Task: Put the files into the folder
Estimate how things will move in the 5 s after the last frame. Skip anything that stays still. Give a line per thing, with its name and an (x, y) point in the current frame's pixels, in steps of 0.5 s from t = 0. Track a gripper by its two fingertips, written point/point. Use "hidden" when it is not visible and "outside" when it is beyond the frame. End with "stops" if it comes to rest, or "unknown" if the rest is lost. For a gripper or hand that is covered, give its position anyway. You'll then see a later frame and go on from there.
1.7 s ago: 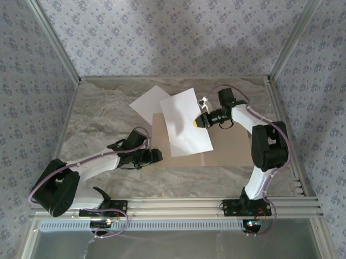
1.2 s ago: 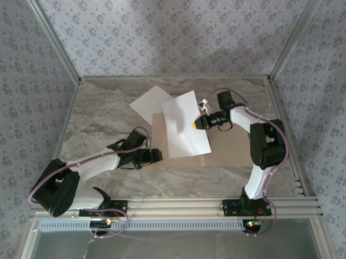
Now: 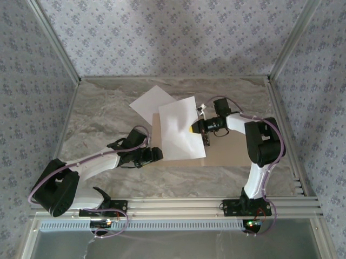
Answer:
white paper sheet: (181, 131) (179, 132) (177, 133) (176, 136) (174, 137) stops
robot's right gripper: (190, 130)/(190, 130) (188, 131)/(188, 131) (186, 133)/(186, 133) (185, 136)/(185, 136) (183, 137)/(184, 138) (184, 131)/(187, 131) (186, 131)/(188, 131) (189, 131)/(189, 131) (187, 131)/(187, 131) stops

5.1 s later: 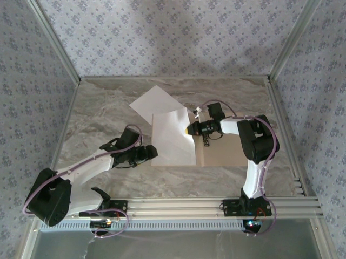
robot's left gripper: (144, 161)/(156, 155) (144, 162)/(155, 156) (144, 162)/(155, 156) (144, 162)/(155, 156) (144, 162)/(155, 156) (143, 162)/(155, 156) (148, 147)/(161, 143) (169, 135)/(181, 135) (173, 137)/(185, 137) (174, 139)/(186, 139) (175, 140)/(186, 140)
robot's right gripper: (186, 132)/(186, 132) (186, 132)/(186, 132) (185, 132)/(186, 132) (185, 132)/(185, 132) (185, 132)/(185, 132) (184, 130)/(188, 130) (198, 122)/(204, 123) (206, 140)/(211, 142) (207, 146)/(211, 148) stops

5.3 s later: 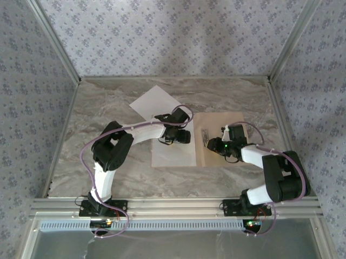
robot's left gripper: (175, 140)/(186, 140) (174, 140)/(186, 140) (172, 140)/(183, 140) (170, 140)/(182, 140) (169, 140)/(181, 140) (168, 140)/(179, 140) (166, 141)/(179, 140) (168, 133)/(182, 137) (166, 136)/(180, 140) (165, 136)/(180, 140) (165, 133)/(180, 137)

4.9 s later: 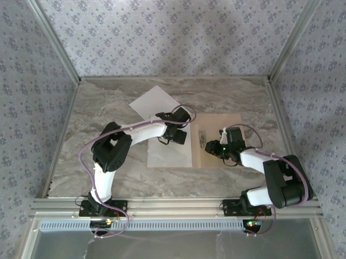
white paper sheet: (169, 140) (169, 140) (168, 140) (164, 142) (160, 144) (156, 146) stops
tan folder with metal clip: (197, 141) (196, 141) (195, 141) (192, 143) (187, 144) (183, 146) stops
robot's left gripper: (165, 135)/(180, 139) (160, 133)/(175, 135) (143, 139)/(159, 139) (156, 144)/(169, 142) (151, 154)/(164, 152) (138, 159)/(152, 156) (161, 140)/(175, 140) (179, 146)/(190, 147) (184, 151)/(190, 151) (188, 151)/(192, 151) (187, 152)/(191, 152)
robot's right gripper: (205, 148)/(210, 150) (203, 148)/(208, 150) (204, 143)/(211, 145) (210, 138)/(216, 141) (209, 138)/(216, 140) (205, 134)/(211, 136) (202, 134)/(207, 136) (208, 135)/(212, 138) (209, 138)/(213, 140) stops

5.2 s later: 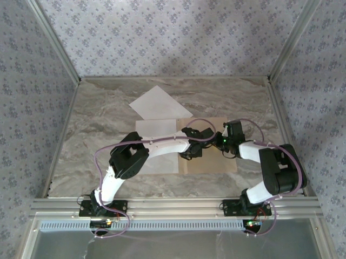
robot's left gripper: (187, 152)/(191, 152) (188, 152)/(190, 152) (188, 151)/(189, 151) (188, 151)/(189, 151) (188, 152)/(189, 152) (188, 152)/(189, 152) (189, 152)/(189, 152) (188, 148)/(189, 148) (182, 136)/(188, 136) (177, 137)/(181, 137) (180, 146)/(183, 146)

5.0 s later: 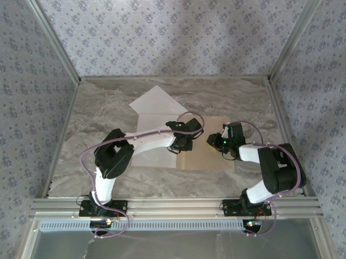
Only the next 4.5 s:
white paper sheet: (156, 140) (157, 139) (159, 139) (164, 139) (170, 139) (172, 142) stops
white paper sheet: (161, 110) (161, 110) (161, 110) (161, 110) (162, 110) (162, 110) (162, 110) (162, 110) (150, 110) (129, 121)
tan folder with metal clip: (183, 142) (184, 142) (186, 142) (190, 142) (197, 142) (199, 142) stops
robot's left gripper: (180, 145)/(184, 145) (184, 127)/(188, 127) (185, 122)/(191, 122) (156, 130)/(164, 129) (148, 150)/(155, 149) (149, 155)/(156, 153) (152, 118)/(164, 115) (157, 112)/(166, 109) (142, 113)/(151, 109) (124, 125)/(134, 121)
robot's right gripper: (208, 140)/(211, 142) (209, 140)/(212, 143) (210, 141)/(213, 143) (216, 141)/(219, 143) (221, 139)/(224, 142) (220, 133)/(227, 139) (215, 131)/(222, 135) (201, 138)/(208, 142) (196, 138)/(204, 141) (194, 139)/(202, 142)

